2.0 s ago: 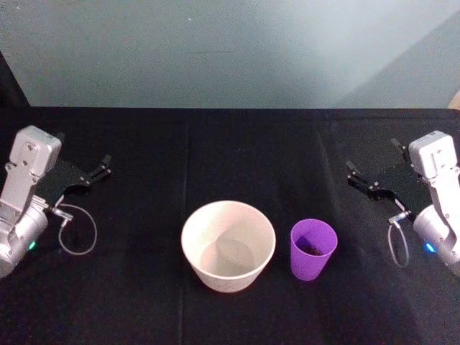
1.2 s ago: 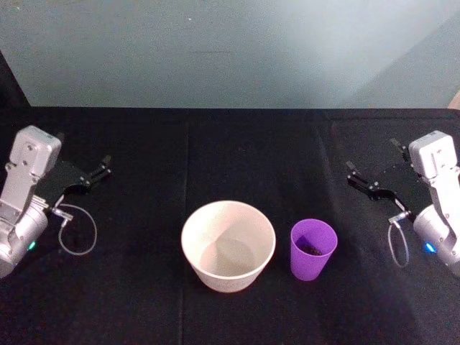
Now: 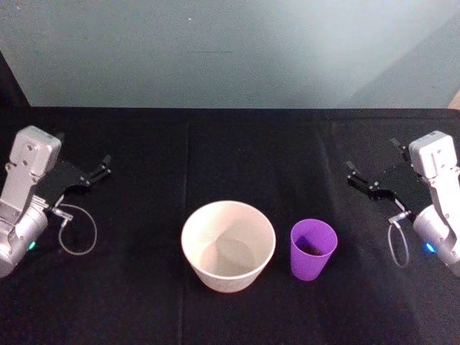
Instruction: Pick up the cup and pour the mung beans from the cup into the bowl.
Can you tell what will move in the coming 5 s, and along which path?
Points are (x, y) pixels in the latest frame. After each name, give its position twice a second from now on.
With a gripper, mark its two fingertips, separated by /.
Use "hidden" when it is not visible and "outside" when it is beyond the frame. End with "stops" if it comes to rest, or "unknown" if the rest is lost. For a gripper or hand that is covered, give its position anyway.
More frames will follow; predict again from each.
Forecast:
purple cup: (312, 249) (312, 249) (312, 249) (312, 249) (312, 249) (312, 249) (312, 249) (312, 247) (314, 237) (313, 217) (312, 196)
robot's right gripper: (350, 167)/(391, 145) (362, 193)/(405, 169) (362, 241)/(402, 213) (329, 277)/(364, 244) (306, 273)/(340, 240) (293, 262)/(326, 231) (289, 260)/(322, 229) (288, 258)/(320, 229) (294, 244)/(319, 221) (301, 209)/(328, 186) (291, 189)/(317, 168)

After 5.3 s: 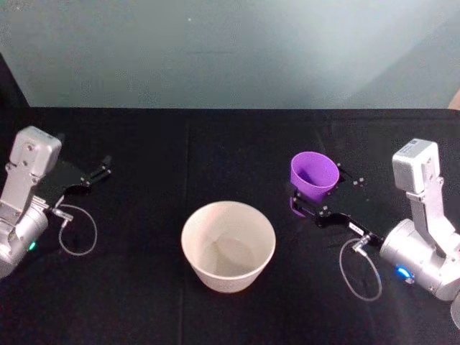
purple cup: (312, 183) (312, 184) (312, 184) (313, 184) (313, 184) (313, 184) (313, 184) (313, 184) (312, 184) (304, 186) (288, 189)
robot's right gripper: (289, 189)/(315, 167) (289, 189)/(316, 168) (289, 190)/(316, 168) (289, 190)/(316, 168) (289, 190)/(316, 168) (289, 190)/(316, 168) (289, 190)/(316, 168) (289, 190)/(316, 168) (289, 190)/(316, 168) (280, 193)/(307, 169) (263, 201)/(285, 170)

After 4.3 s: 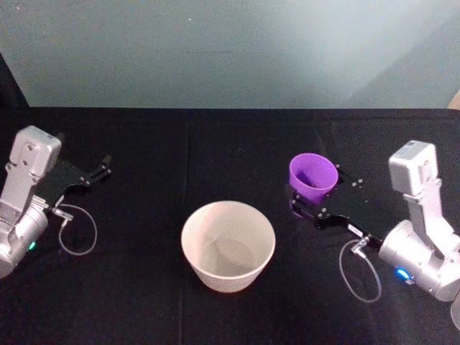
purple cup: (311, 185) (294, 188) (278, 191) (265, 194) (258, 198) (254, 201) (250, 203) (247, 205) stops
mung beans: hidden hidden hidden (268, 198) (263, 201) (257, 205) (251, 209) (245, 213) (241, 217) (237, 221) (231, 230)
robot's right gripper: (287, 192)/(314, 170) (269, 197)/(293, 168) (257, 205)/(275, 171) (252, 210)/(263, 174) (248, 212)/(253, 176) (247, 215)/(246, 181) (244, 216)/(240, 182) (242, 218)/(234, 186) (242, 219)/(232, 189) stops

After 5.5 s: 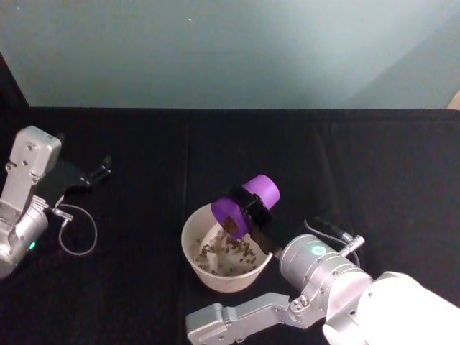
purple cup: (244, 206) (242, 206) (241, 206) (240, 205) (239, 204) (238, 202) (250, 192) (266, 179) (287, 170) (301, 172) (301, 186)
mung beans: (229, 240) (227, 251) (227, 254) stops
robot's right gripper: (243, 218)/(228, 190) (242, 218)/(226, 191) (242, 217)/(225, 192) (241, 219)/(220, 196) (244, 213)/(219, 194) (245, 208)/(217, 194) (248, 199)/(228, 176) (257, 190)/(262, 155) (273, 180)/(296, 148) (286, 176)/(315, 154) (280, 191)/(306, 173)

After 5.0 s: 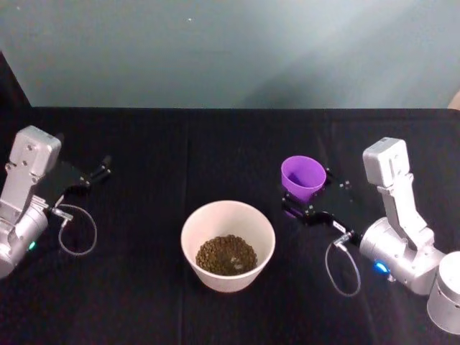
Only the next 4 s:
purple cup: (301, 186) (300, 195) (299, 204) (298, 206) stops
robot's right gripper: (280, 191)/(306, 173) (279, 199)/(305, 182) (277, 206)/(305, 187) (277, 198)/(313, 174) (307, 164)/(347, 141) (334, 175)/(375, 158) (334, 185)/(375, 169) stops

